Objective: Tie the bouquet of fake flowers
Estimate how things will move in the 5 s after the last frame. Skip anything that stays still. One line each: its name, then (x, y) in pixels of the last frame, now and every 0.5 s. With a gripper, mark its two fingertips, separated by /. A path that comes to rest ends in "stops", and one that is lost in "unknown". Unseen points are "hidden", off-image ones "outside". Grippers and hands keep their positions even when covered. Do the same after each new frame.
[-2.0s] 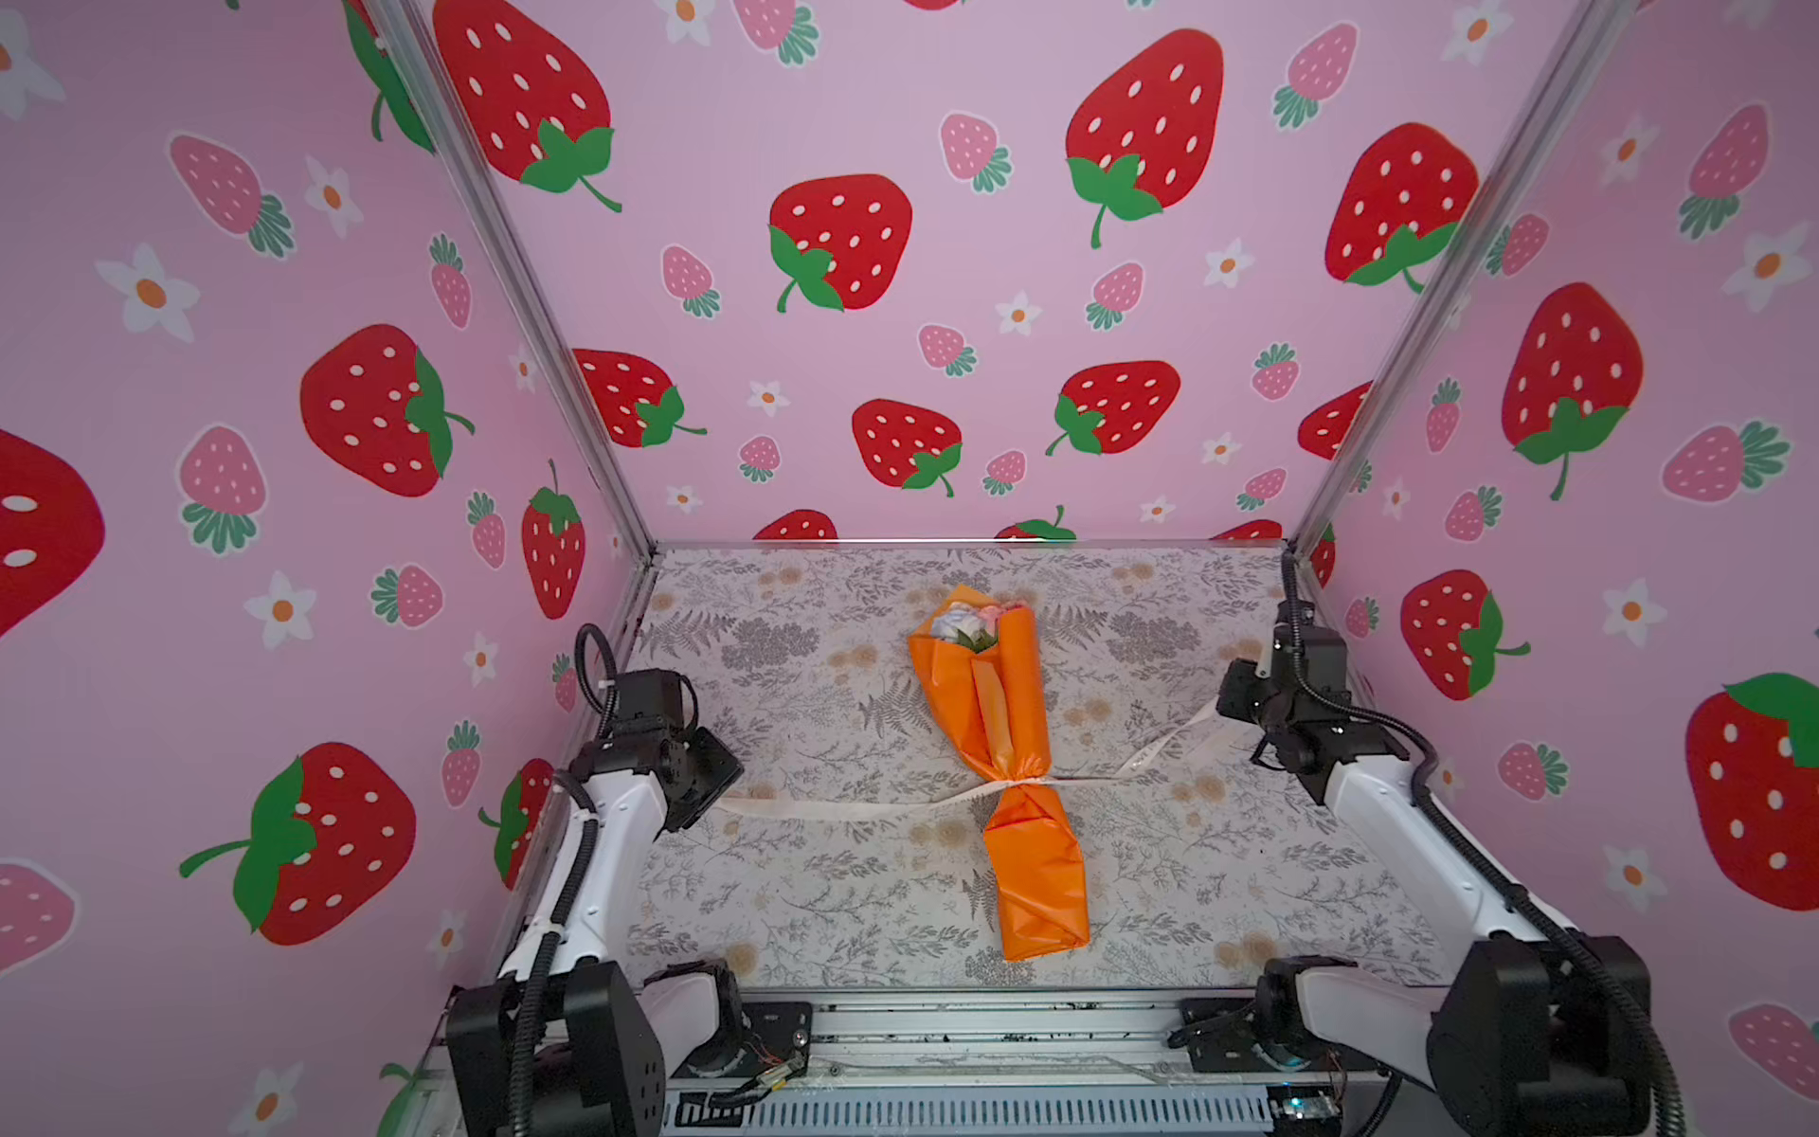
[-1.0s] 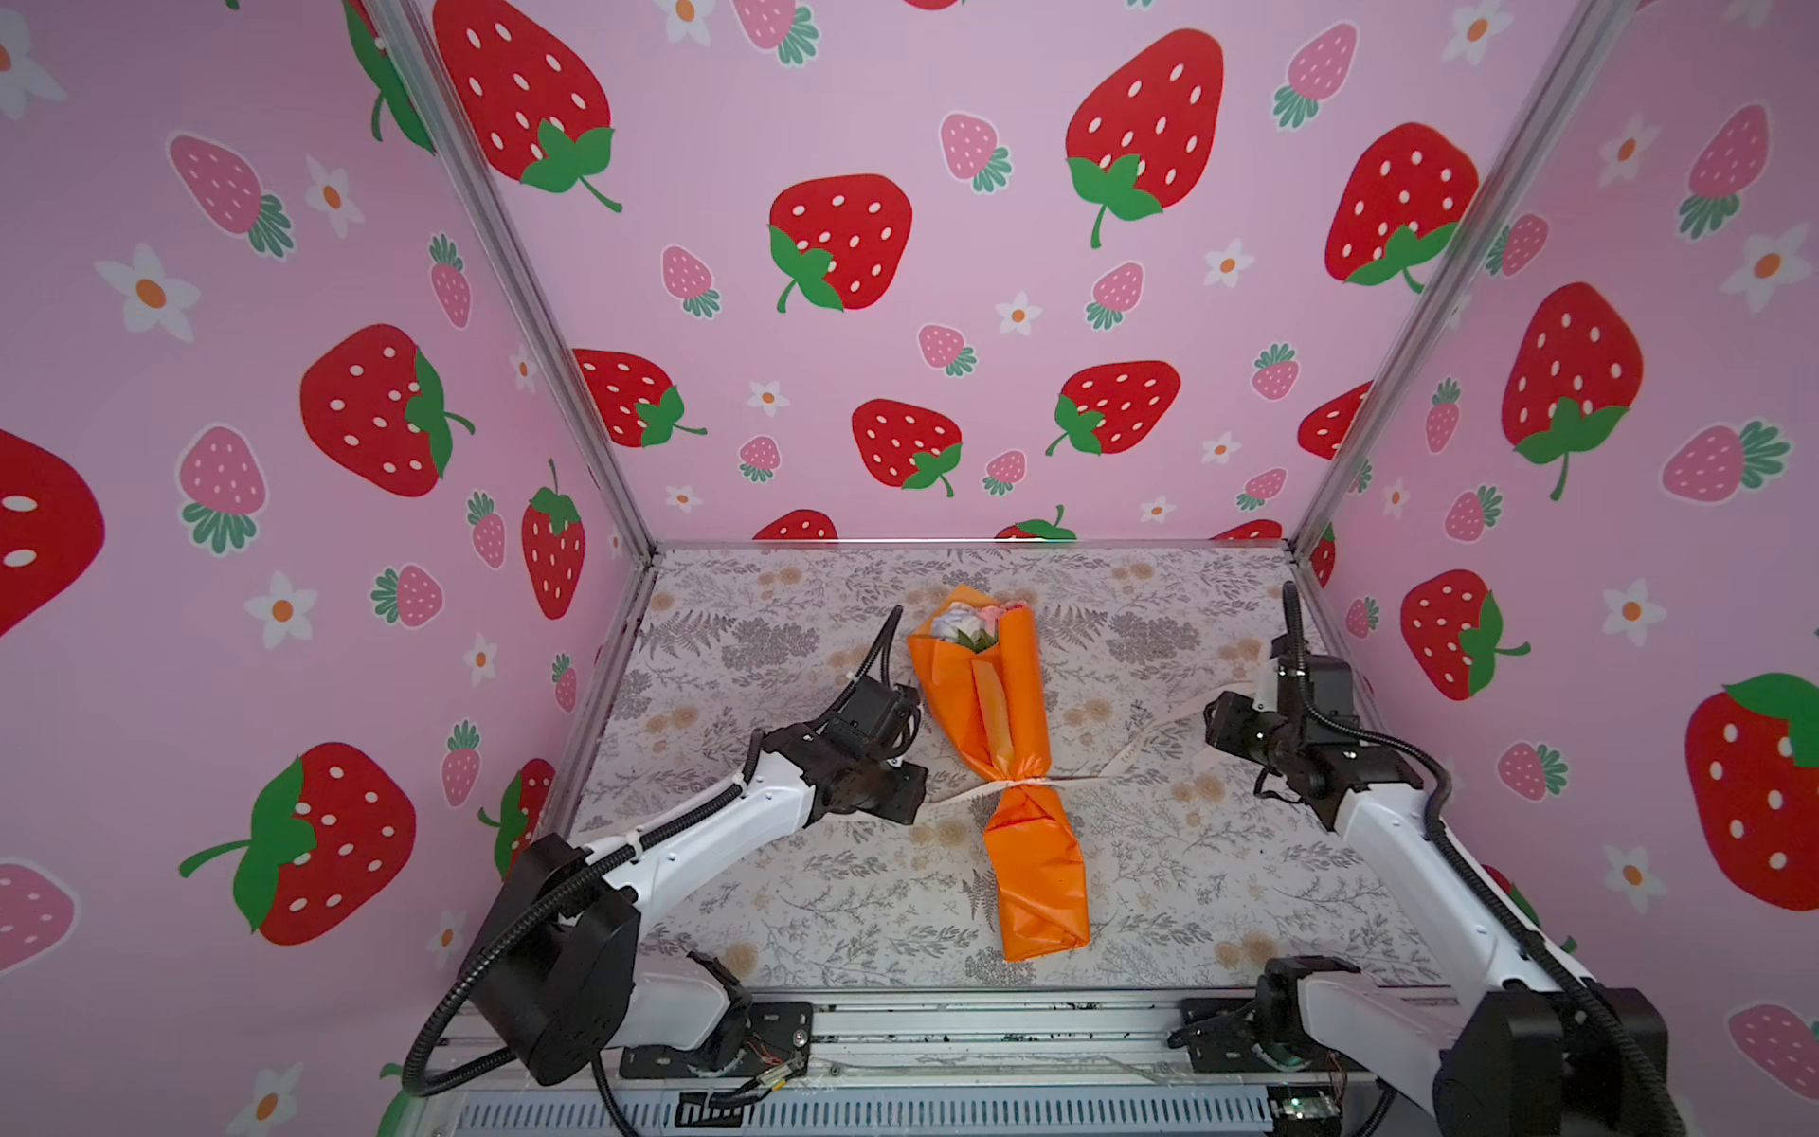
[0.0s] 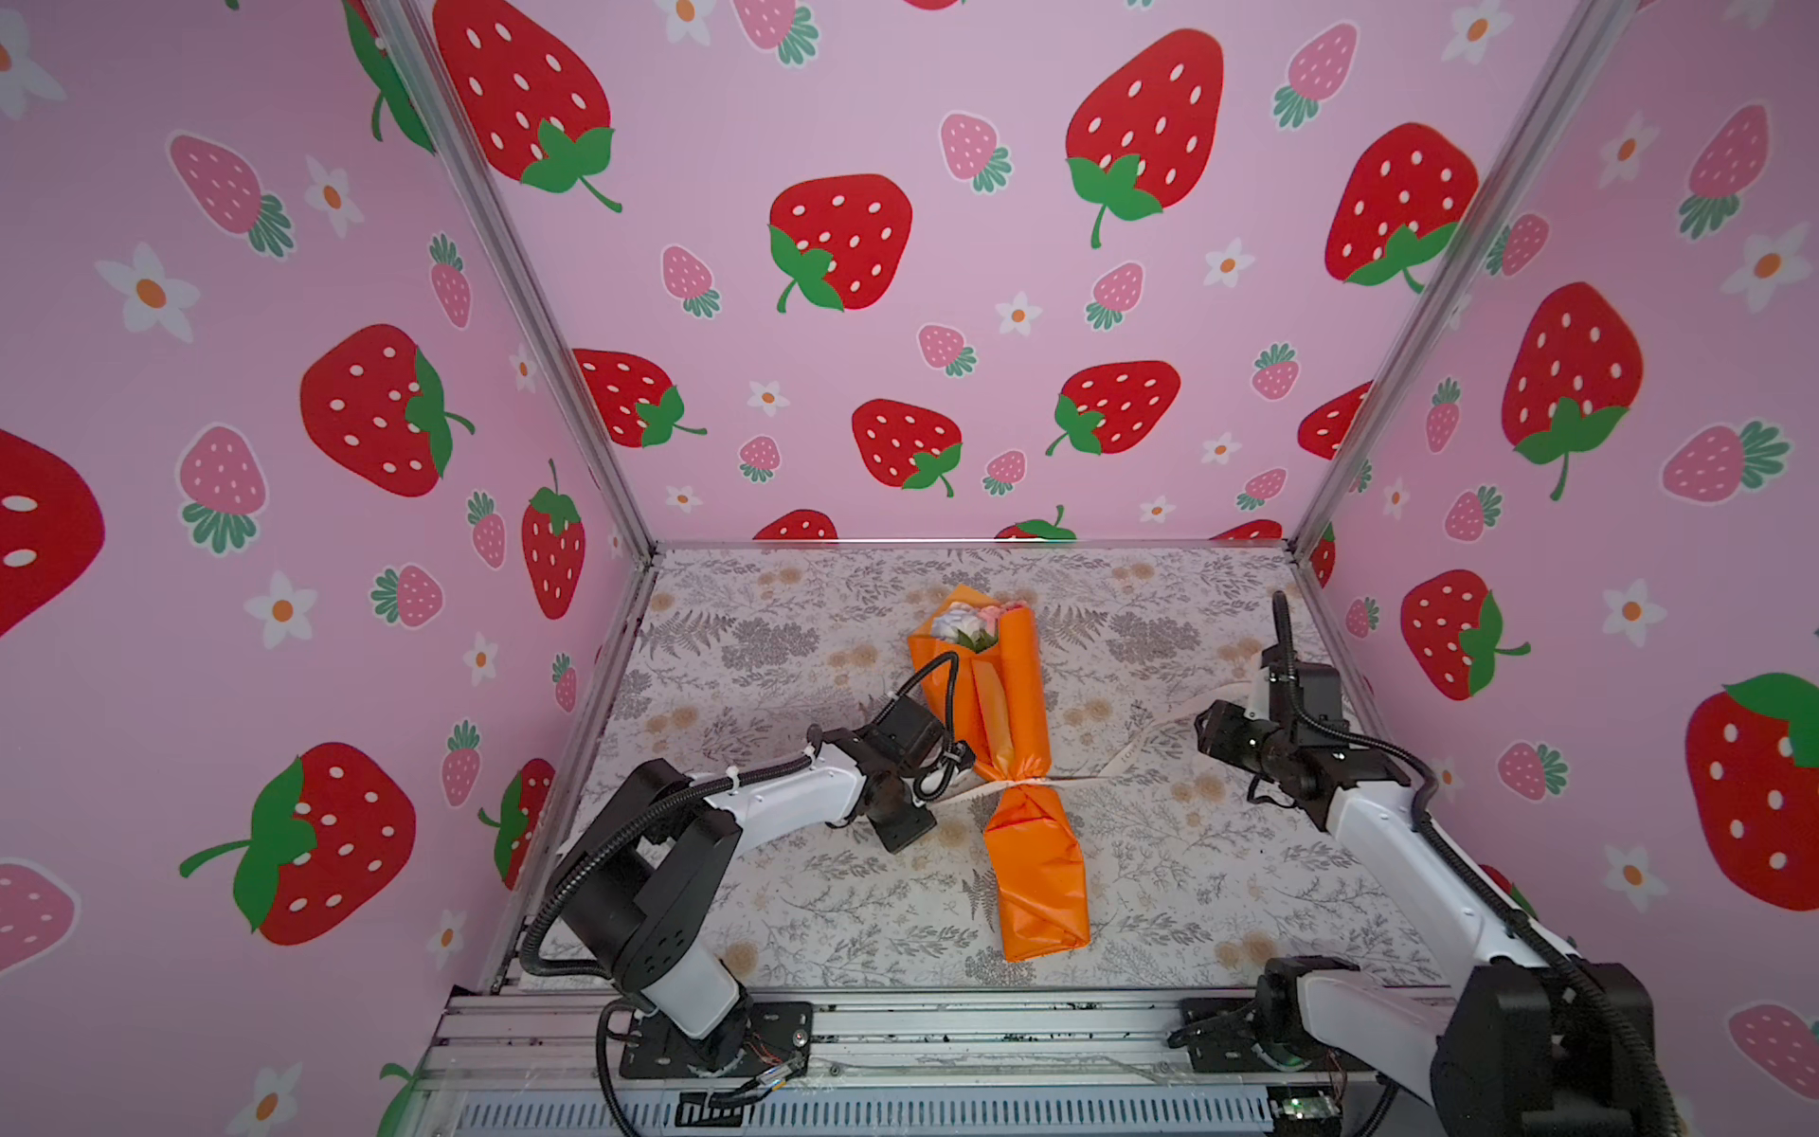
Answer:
robot's left gripper: (902, 802)/(920, 832) (907, 810)/(907, 810) (944, 791)/(944, 791) (968, 780)/(968, 780) (980, 784)/(980, 784) (968, 788)/(968, 788) (968, 794)/(969, 795) (952, 796)/(966, 809) (955, 778)/(973, 799) (963, 791)/(967, 796) (977, 767)/(977, 767)
robot's right gripper: (1200, 719)/(1229, 733) (1198, 722)/(1227, 736) (1165, 713)/(1190, 721) (1033, 790)/(1051, 764) (991, 796)/(1009, 768) (970, 798)/(988, 768) (968, 774)/(981, 756) (979, 758)/(979, 757) (982, 756)/(982, 755) (984, 754)/(985, 753) (1018, 739)/(1036, 727)

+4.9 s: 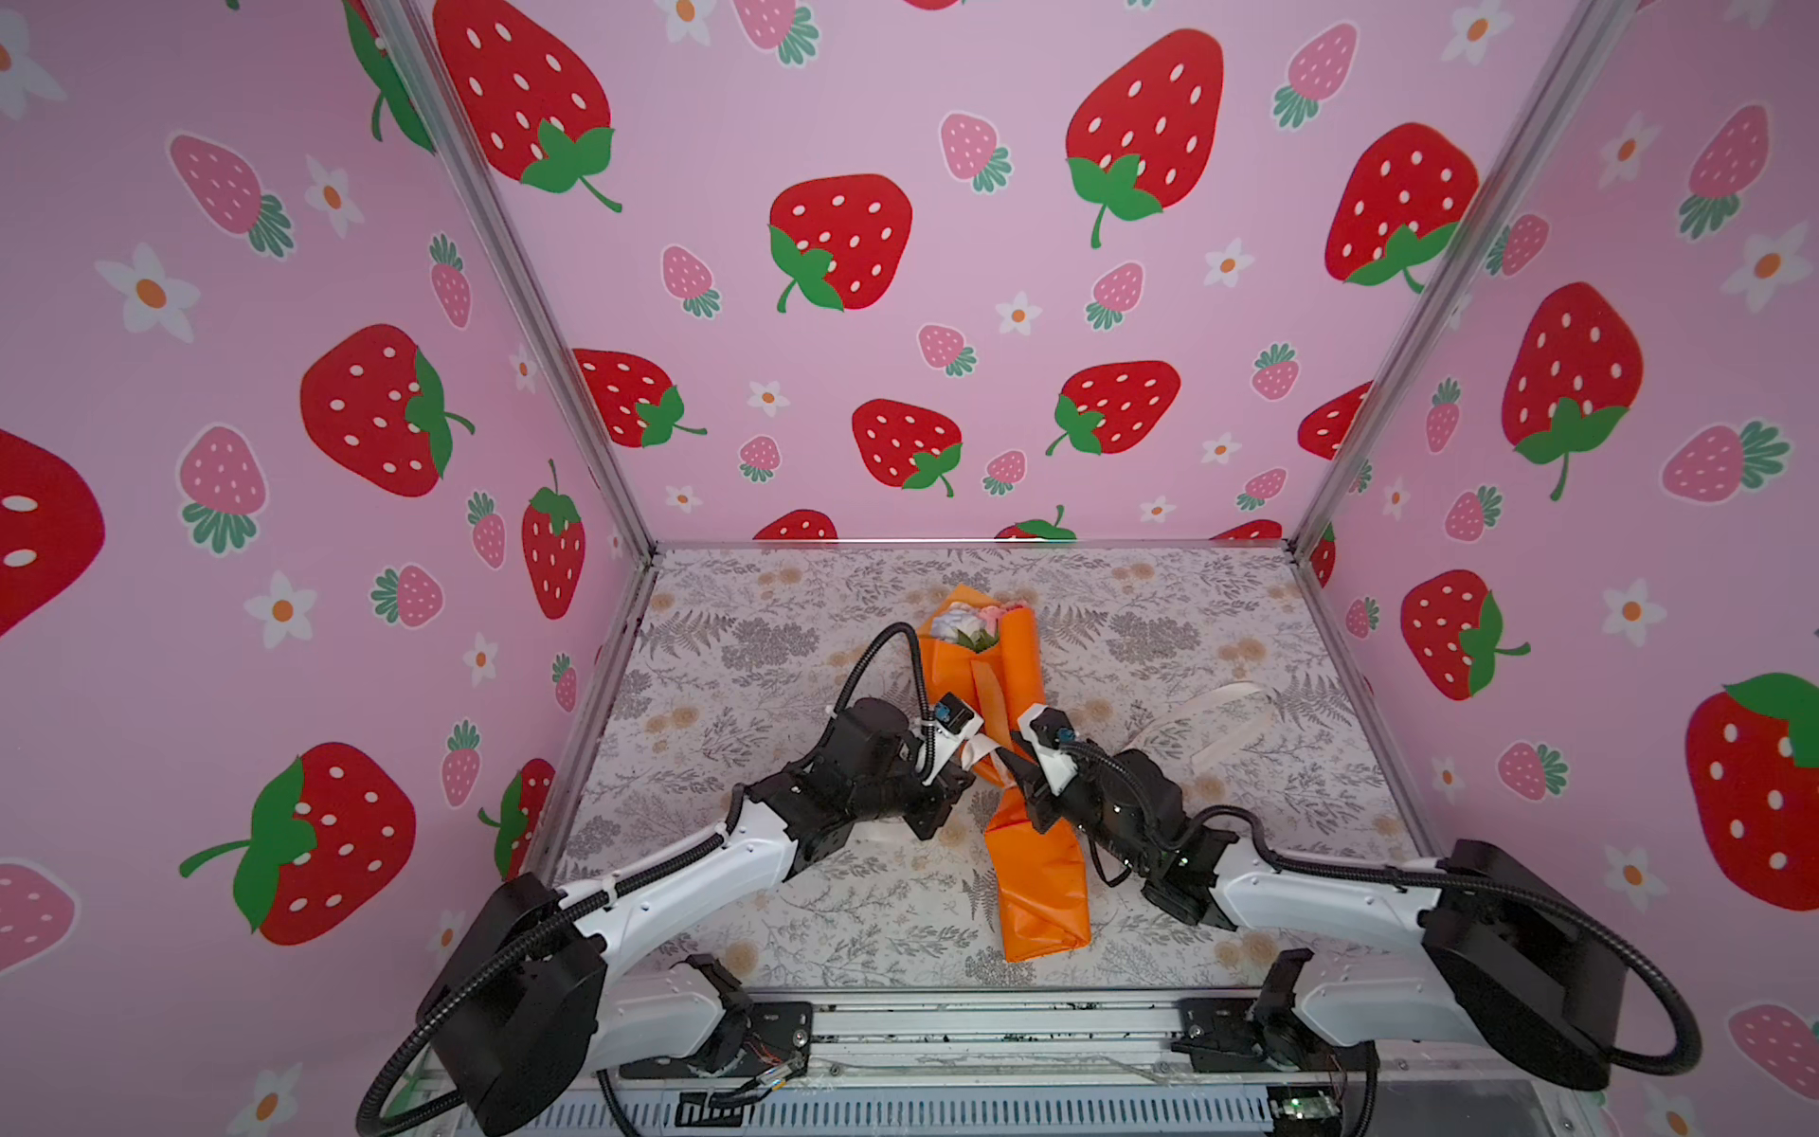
cream ribbon: (1015, 782) (1015, 782) (1015, 782) (1015, 782) (1015, 782) (1018, 779) (994, 755) (980, 753) (973, 753) (963, 758) (958, 761)
robot's left gripper: (972, 777)/(972, 777) (1001, 758)/(1002, 758) (1011, 783)/(1011, 783) (1010, 784)/(1010, 784) (1008, 786)/(1009, 786) (1006, 783)/(1006, 783) (1003, 797)/(1003, 797) (995, 798)/(995, 798) (995, 802)/(995, 802) (1003, 799)/(1003, 799) (1013, 801)/(1013, 801)
robot's right gripper: (1000, 746)/(1015, 734) (1157, 713)/(1187, 721) (1192, 706)/(1225, 725) (1176, 690)/(1201, 706) (1177, 690)/(1179, 690) (1154, 612)/(1155, 612) (946, 633)/(946, 633) (902, 665)/(902, 665) (891, 695)/(907, 686) (1022, 705)/(1043, 703) (990, 772)/(1009, 780)

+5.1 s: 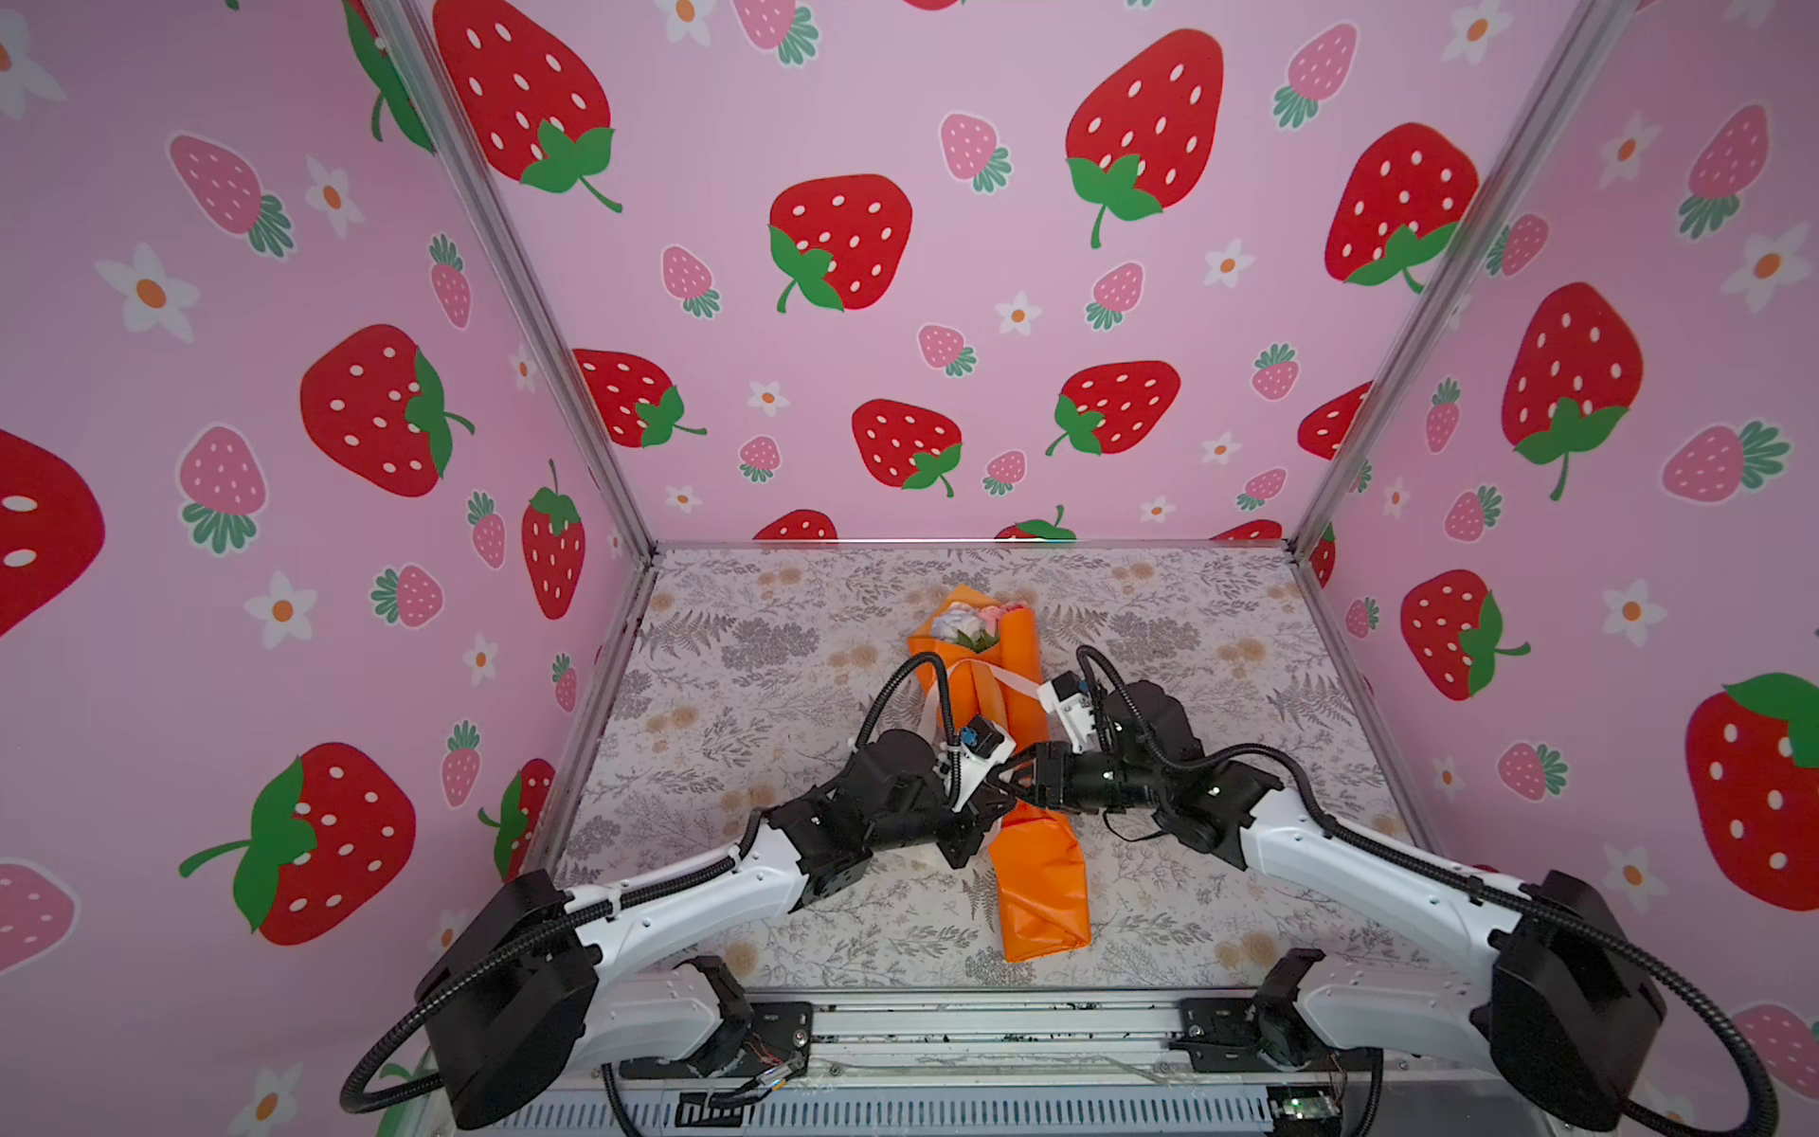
robot's left gripper: (1013, 802)/(1013, 802) (978, 779)/(1005, 809) (889, 760)/(927, 757) (902, 723)/(939, 722) (923, 704)/(946, 704) (931, 695)/(937, 695) (926, 687)/(944, 688) (931, 682)/(937, 683) (929, 678)/(938, 679) (930, 681)/(942, 683) (930, 666)/(930, 666)

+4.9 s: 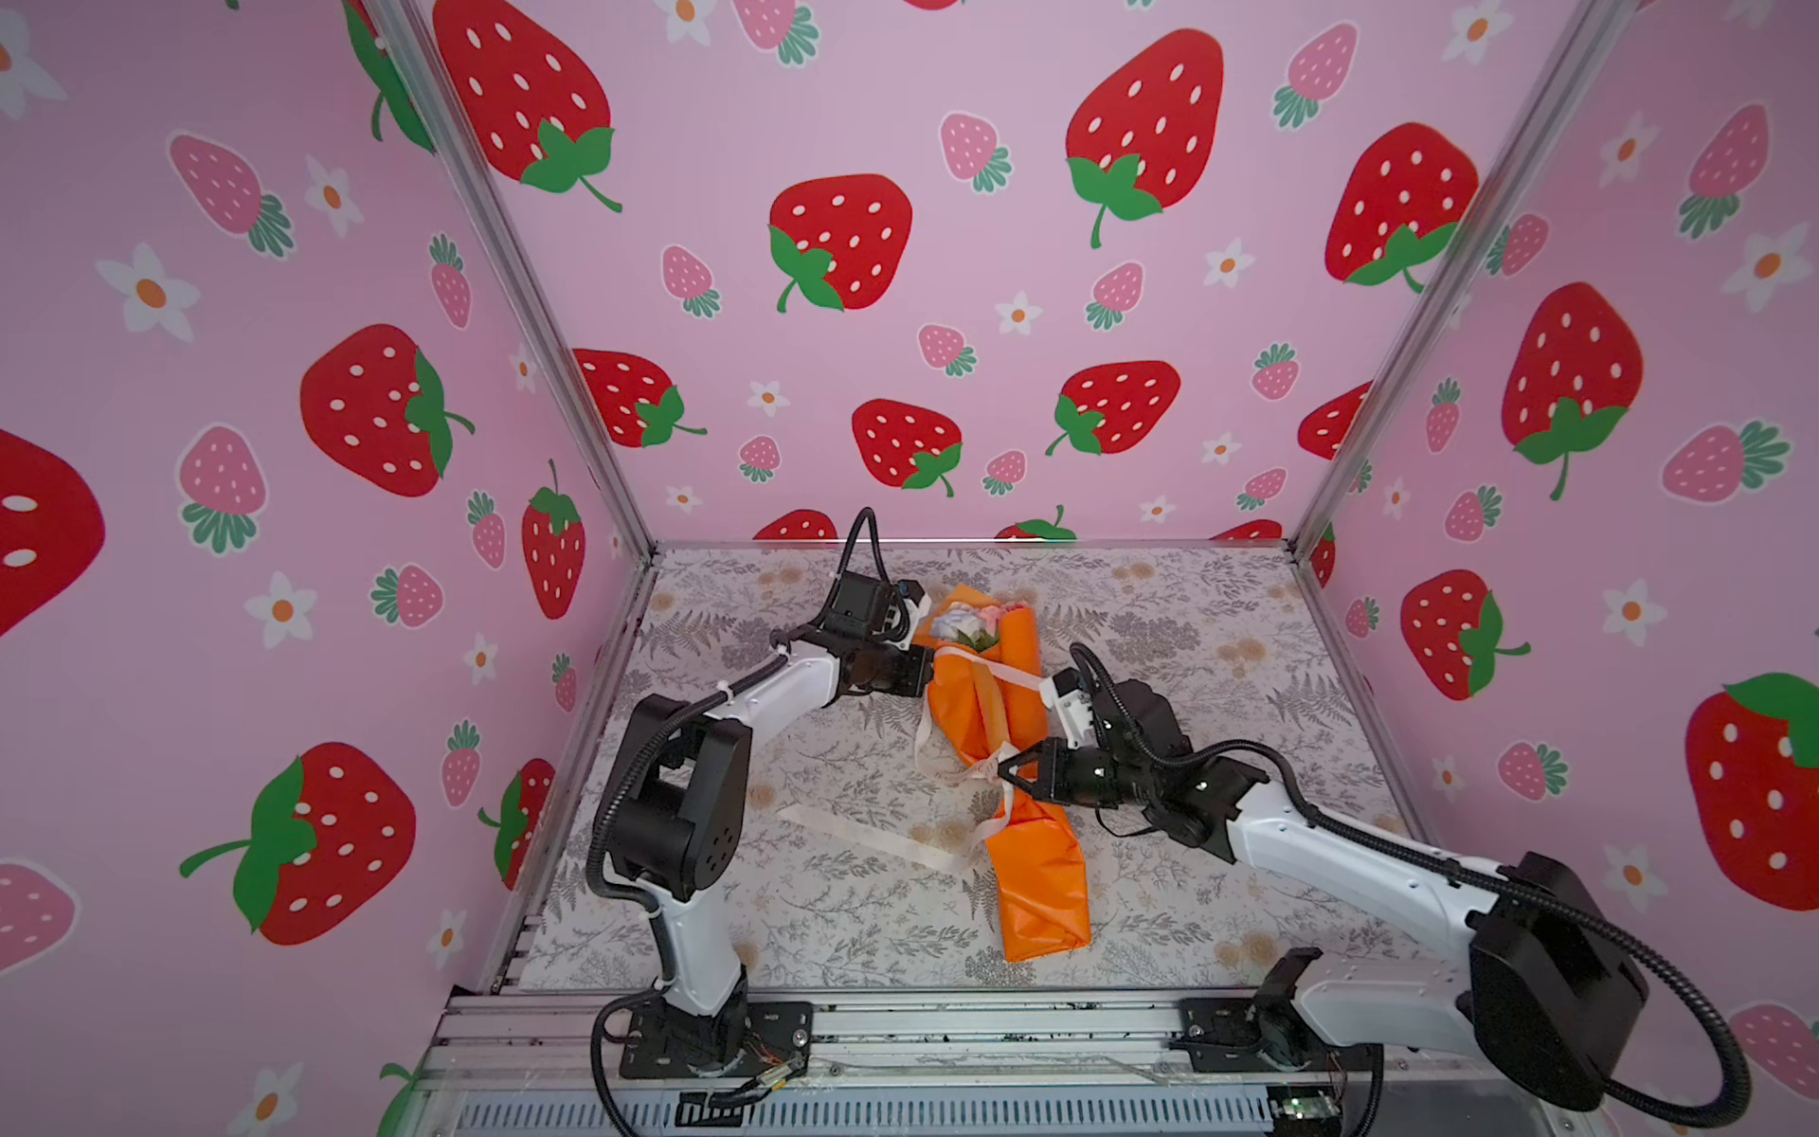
cream ribbon: (938, 773) (927, 776) (932, 804) (973, 819) (996, 821) (1010, 821) stops
robot's left gripper: (932, 672)/(932, 673) (906, 681)/(906, 681) (946, 780)/(946, 780) (1042, 888)/(1042, 888) (1107, 876)/(1107, 876) (1132, 869)/(1132, 869) (1147, 838)/(1148, 870) (1043, 776)/(1058, 808) (991, 765)/(1017, 792) (999, 745)/(1016, 760) (1005, 746)/(1005, 746)
robot's right gripper: (999, 771)/(1000, 771) (995, 754)/(996, 755) (990, 747)/(992, 748) (991, 737)/(993, 737) (998, 729)/(999, 730) (1002, 724)/(1003, 725) (1006, 724)/(1007, 724) (1002, 728)/(1003, 729) (994, 737)/(996, 737) (987, 740)/(989, 741) (1008, 738)/(1024, 742)

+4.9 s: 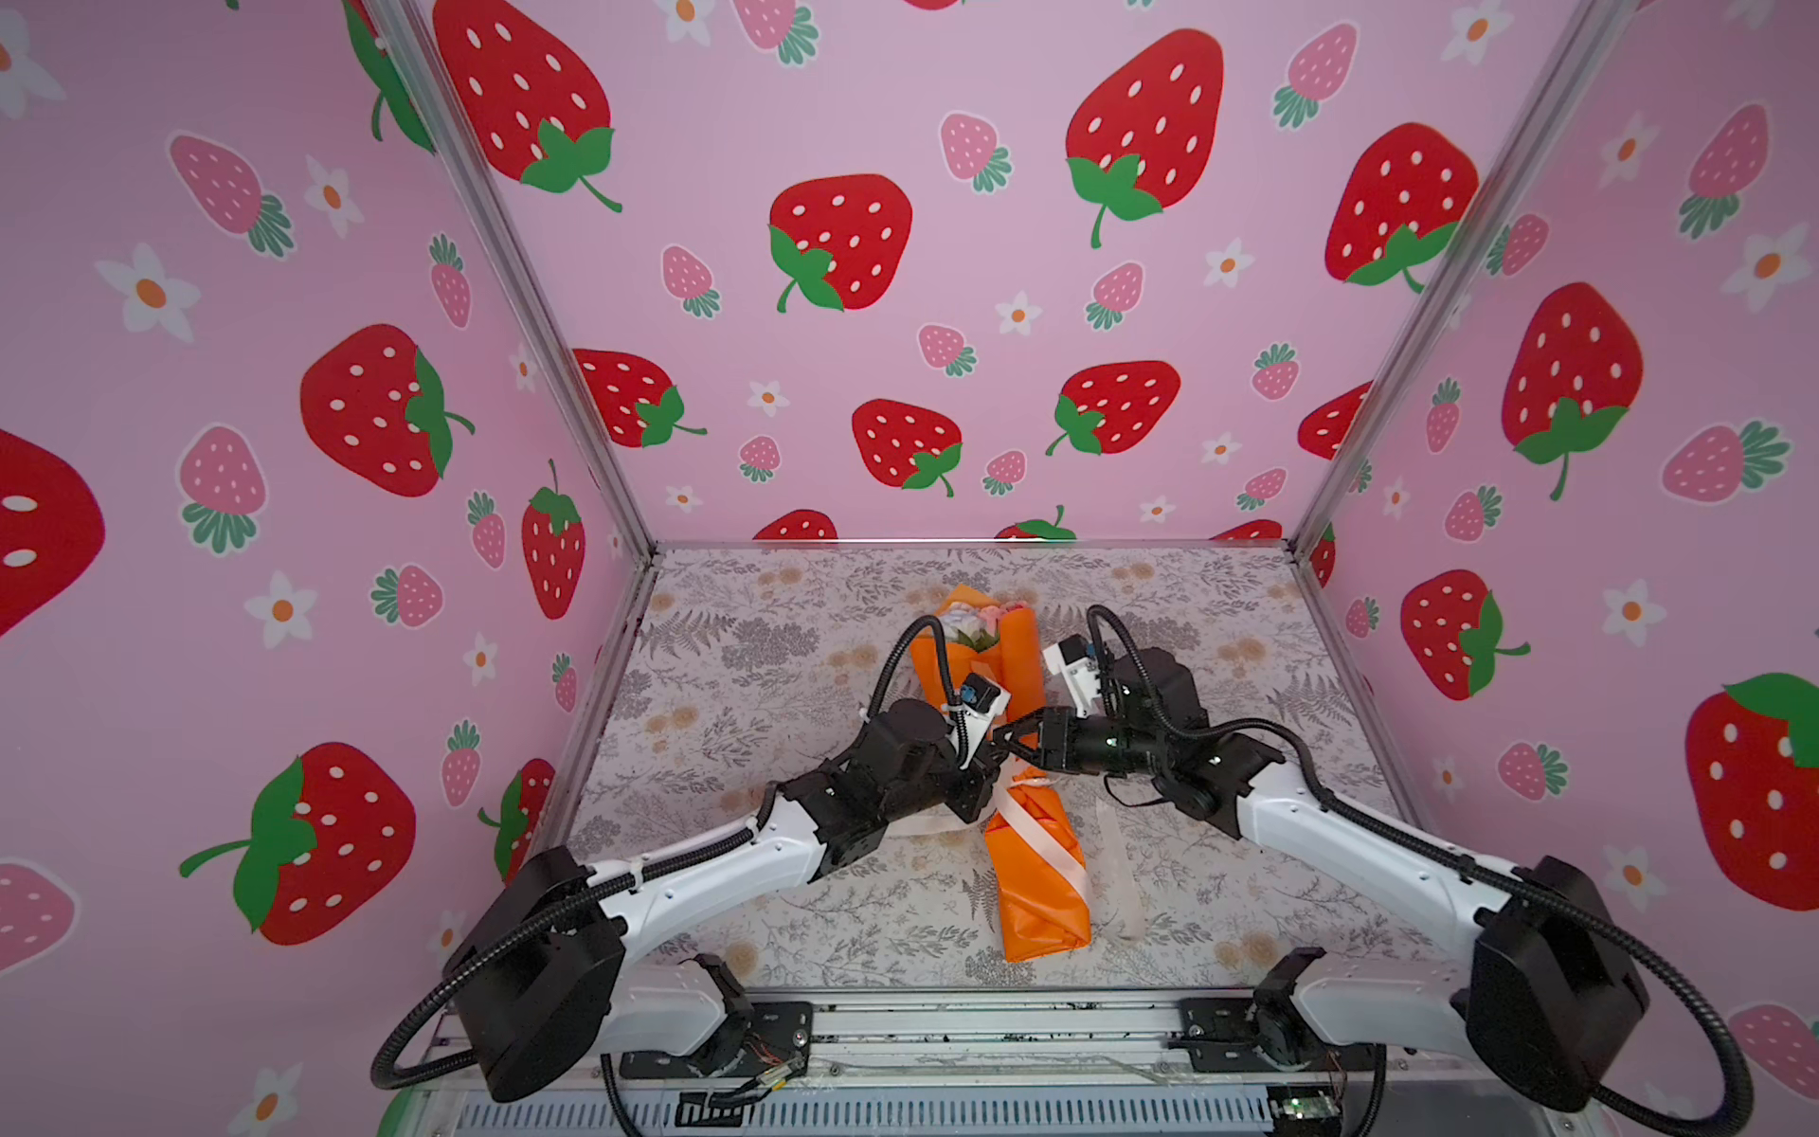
cream ribbon: (1015, 830) (1015, 819) (1015, 819) (1015, 814) (1006, 805) (989, 798) stops
robot's left gripper: (1006, 749)/(1006, 750) (995, 763)/(995, 763) (996, 772)/(996, 772) (995, 775)/(995, 775) (974, 789)/(974, 790) (930, 818)/(952, 826) (907, 789)/(942, 809) (998, 759)/(1021, 785) (1013, 758)/(1029, 778) stops
robot's right gripper: (995, 736)/(1007, 740) (1062, 829)/(1089, 835) (1072, 889)/(1102, 893) (1092, 886)/(1095, 887) (1095, 813)/(1096, 813) (1086, 801)/(1086, 801) (1083, 806)/(1084, 806) (1080, 824)/(1082, 824) stops

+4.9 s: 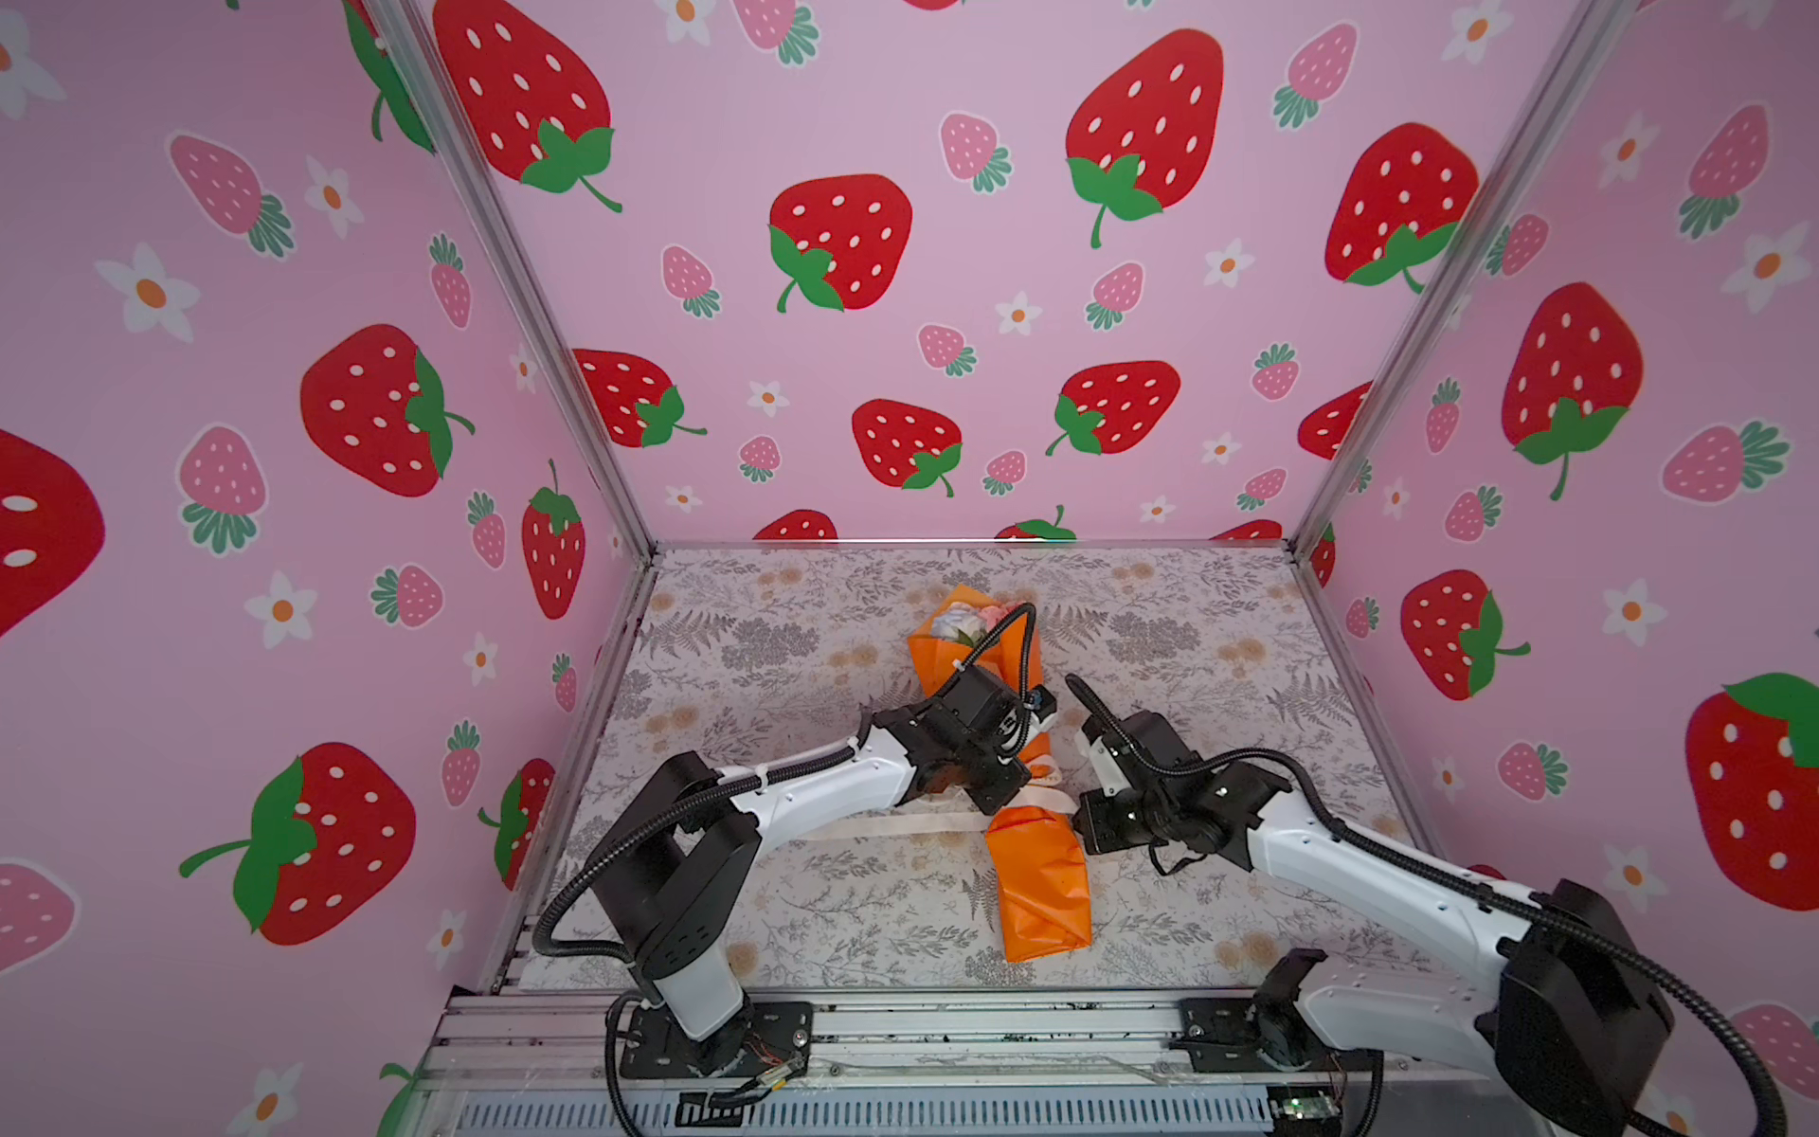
robot's left gripper: (1017, 772)/(1018, 772) (1021, 765)/(1021, 765) (1022, 774)/(1022, 774) (1023, 793)/(1023, 793) (1025, 798)/(1025, 798) (1024, 797)/(1024, 797) (1020, 808)/(1020, 808) (1020, 801)/(1024, 805) (1008, 798)/(1027, 829) (1004, 787)/(1024, 820) (1005, 781)/(1027, 811)
robot's right gripper: (1075, 823)/(1077, 823) (1064, 816)/(1067, 816) (1041, 802)/(1043, 802) (1040, 787)/(1042, 788) (1033, 792)/(1045, 799) (1048, 780)/(1068, 793) (1034, 761)/(1048, 787) (1031, 776)/(1033, 777) stops

